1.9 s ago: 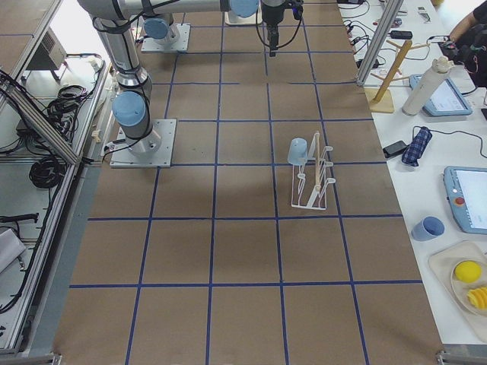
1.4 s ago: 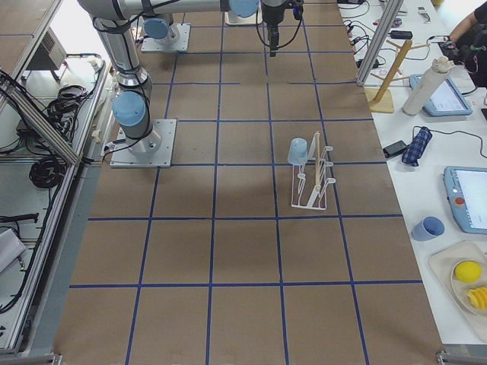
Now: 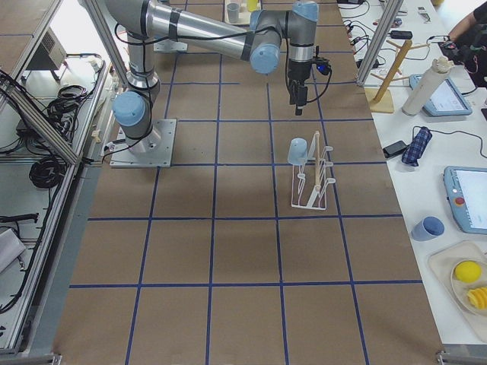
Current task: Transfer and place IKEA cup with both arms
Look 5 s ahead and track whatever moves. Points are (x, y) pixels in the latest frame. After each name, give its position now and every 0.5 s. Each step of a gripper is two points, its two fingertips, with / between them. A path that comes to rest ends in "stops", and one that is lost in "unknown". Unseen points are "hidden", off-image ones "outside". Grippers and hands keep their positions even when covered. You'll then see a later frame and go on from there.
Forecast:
light blue cup: (298, 151) (298, 151) (298, 151) (298, 151) (298, 151) (299, 150) (301, 149) (302, 142) (297, 122) (283, 101) (269, 79)
robot's right gripper: (294, 107)/(299, 117) (296, 128)/(301, 139) (297, 135)/(302, 146) (297, 140)/(301, 151) (297, 143)/(301, 154) (297, 143)/(301, 155) (298, 145)/(301, 154) (303, 138)/(307, 147) (296, 111)/(300, 121) (280, 89)/(282, 102) (271, 70)/(268, 86)

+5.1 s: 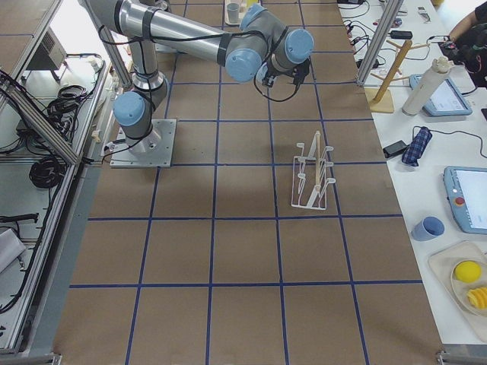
robot's right gripper: (270, 66)/(265, 82) (274, 39)/(264, 54) (278, 11)/(266, 25) outside/(262, 6) outside outside outside outside outside outside outside

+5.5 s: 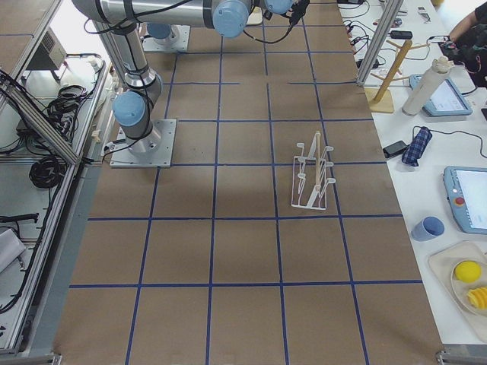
robot's left gripper: outside outside outside outside outside (257, 3)/(257, 3) (256, 7)/(256, 8) (255, 10)/(255, 10) (254, 10)/(254, 10) (259, 5)/(256, 10) outside
robot's right gripper: outside/(270, 9) (270, 8)/(262, 31) (265, 33)/(261, 50) (273, 48)/(273, 63) (279, 46)/(283, 61) stops

